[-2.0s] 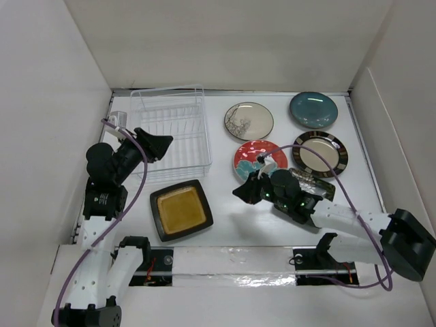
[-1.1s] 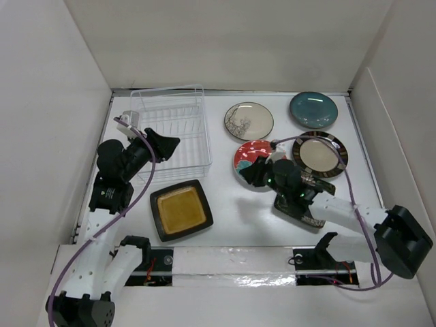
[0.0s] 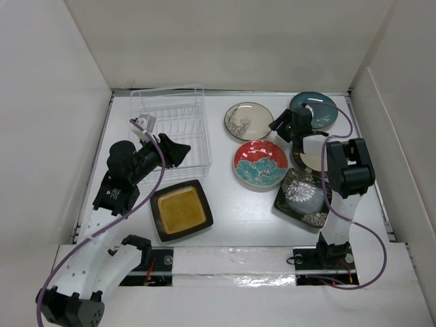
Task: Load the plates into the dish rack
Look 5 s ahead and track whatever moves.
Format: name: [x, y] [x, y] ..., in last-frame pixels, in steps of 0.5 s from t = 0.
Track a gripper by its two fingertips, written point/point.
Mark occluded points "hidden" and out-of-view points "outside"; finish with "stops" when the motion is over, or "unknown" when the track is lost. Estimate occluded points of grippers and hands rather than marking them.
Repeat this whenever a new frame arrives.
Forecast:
cream plate with tree pattern: [249, 121] [248, 121] [248, 116] [254, 85] [224, 73] [214, 90] hidden hidden [195, 108] stops
robot's left gripper: [180, 144]/[189, 145] [180, 144]/[188, 146] [179, 144]/[188, 145] [179, 144]/[187, 145] [172, 141]/[176, 140] [169, 143]/[178, 140] [169, 144]/[178, 141] [170, 144]/[179, 141] [170, 145]/[180, 141] [178, 144]/[180, 144] [180, 146]/[188, 145]
robot's right gripper: [269, 126]/[277, 132] [262, 129]/[266, 133] [261, 126]/[261, 126] [270, 93]/[270, 93] [235, 76]/[235, 76] [226, 91]/[226, 91] [215, 101]/[215, 101] [205, 108]/[206, 108] [200, 106]/[213, 106] [312, 115]/[312, 115] [341, 160]/[347, 176]

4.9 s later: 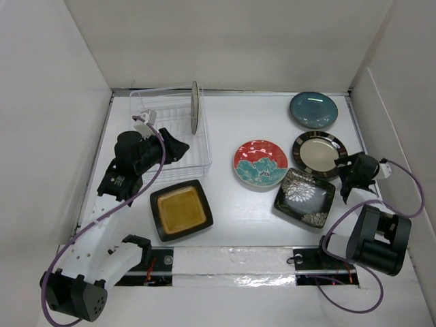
plate with dark striped rim: [320, 155] [317, 152] [322, 152] [318, 143] [261, 89] [204, 89] [187, 104] hidden hidden hidden hidden
robot's left gripper: [180, 146]/[187, 145] [181, 146]/[188, 145] [179, 145]/[186, 145] [178, 145]/[185, 145] [179, 142]/[181, 142] [177, 140]/[180, 140] [172, 140]/[175, 139] [165, 142]/[173, 139] [156, 140]/[162, 137] stops
robot's right gripper: [340, 159]/[346, 175] [330, 157]/[334, 169] [329, 164]/[329, 165] [343, 160]/[343, 161] [298, 93]/[299, 94] [213, 65]/[214, 65] [197, 83]/[197, 83] [197, 75]/[198, 75] [194, 87]/[194, 87] [192, 92]/[192, 92] [190, 78]/[208, 75]

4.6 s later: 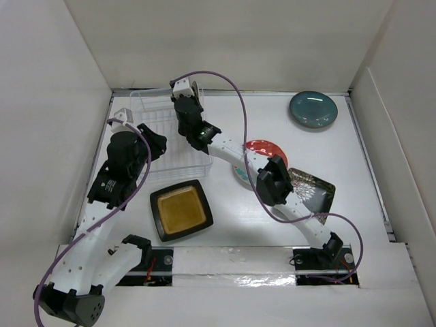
dark teal round plate: [313, 110] [313, 110] [313, 110] [313, 110] [313, 110] [314, 114] [253, 63] [173, 82] [176, 103] [183, 93] [182, 102]
robot's left gripper: [157, 141]/[164, 137] [157, 139]/[164, 136] [169, 141]/[171, 140] [171, 141]/[174, 140] [172, 141]/[175, 141] [172, 141]/[175, 141] [172, 140]/[173, 140] [152, 136]/[154, 135] [145, 132]/[148, 131] [154, 137]/[157, 137] [157, 139]/[160, 138]
robot's right gripper: [190, 93]/[195, 92] [200, 69]/[214, 68] [327, 124]/[333, 130] [321, 122]/[326, 135] [317, 122]/[318, 127] [319, 128]/[319, 128] [279, 82]/[279, 82] [198, 83]/[199, 83] [190, 105]/[191, 105] [195, 92]/[195, 92] [192, 98]/[193, 98]

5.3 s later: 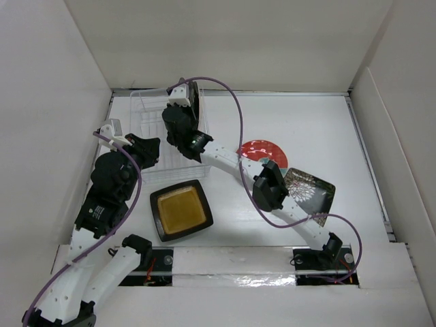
red plate with teal flower: [260, 163] [260, 163] [260, 163] [260, 163] [260, 163] [255, 163] [247, 163] [252, 144] [223, 116] [178, 97] [167, 105]
robot's left gripper: [155, 139]/[158, 138] [157, 139]/[160, 138] [158, 140]/[161, 139] [164, 141]/[169, 140] [168, 143]/[173, 143] [169, 144]/[174, 143] [171, 144]/[176, 143] [169, 143]/[174, 142] [165, 141]/[168, 140] [150, 129]/[154, 127] [138, 130]/[142, 129]
robot's right gripper: [192, 102]/[192, 102] [184, 110]/[192, 109] [191, 94]/[206, 94] [282, 153]/[294, 157] [275, 155]/[290, 159] [269, 157]/[279, 161] [265, 158]/[267, 159] [274, 151]/[274, 152] [260, 100]/[261, 100] [191, 74]/[192, 75] [176, 101]/[177, 101]

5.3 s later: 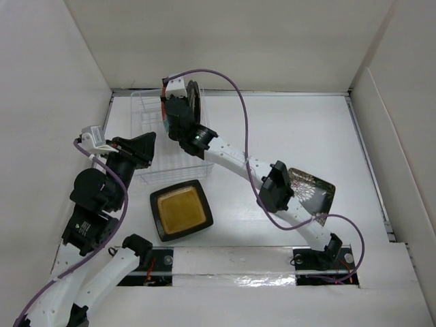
cream plate with tree pattern: [196, 108] [196, 108] [198, 108] [198, 108] [198, 108] [199, 107] [201, 102] [202, 101] hidden [202, 102] [202, 102]
red plate with teal flower: [169, 107] [171, 104] [174, 110] [174, 117] [174, 115] [172, 111] hidden hidden [178, 117] stops
white wire dish rack: [172, 135] [172, 135] [174, 135] [174, 135] [174, 135] [174, 134] [180, 131] [185, 132] stops
robot's left gripper: [150, 132]/[154, 131] [151, 133]/[155, 132] [146, 133]/[150, 132] [161, 143]/[166, 141] [139, 143]/[143, 138] [126, 157]/[135, 147] [143, 156]/[145, 154] [154, 159]/[155, 157] [154, 161]/[156, 159] [144, 151]/[155, 142] [150, 133]/[152, 132]
robot's right gripper: [179, 92]/[180, 92] [179, 86]/[180, 86] [175, 93]/[176, 92] [174, 100]/[175, 99] [178, 92]/[178, 92] [177, 93]/[178, 93] [177, 102]/[178, 102] [178, 99]/[179, 98] [172, 78]/[189, 74] [185, 83]/[207, 77] [319, 158]/[327, 167]

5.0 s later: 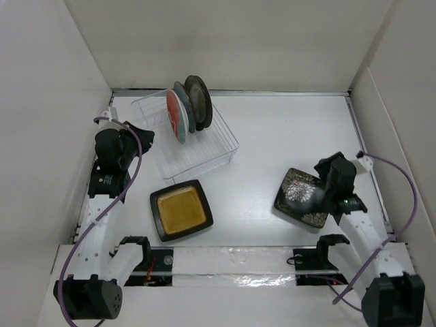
black floral square plate: [305, 198] [305, 198] [305, 198] [305, 198] [305, 198] [305, 198] [305, 198] [294, 197] [288, 188] [290, 174] [295, 168]
robot's left gripper: [150, 133]/[152, 132] [160, 134]/[163, 133] [158, 134]/[161, 133] [160, 134]/[163, 133] [163, 135]/[165, 134] stops
robot's right gripper: [319, 159]/[327, 167] [326, 179]/[334, 197] [311, 186]/[316, 195] [327, 168]/[335, 187] [325, 182]/[333, 201] [326, 183]/[335, 203] [323, 176]/[332, 195] [313, 182]/[321, 197] [309, 192]/[309, 192] [319, 171]/[319, 171] [315, 168]/[321, 177]

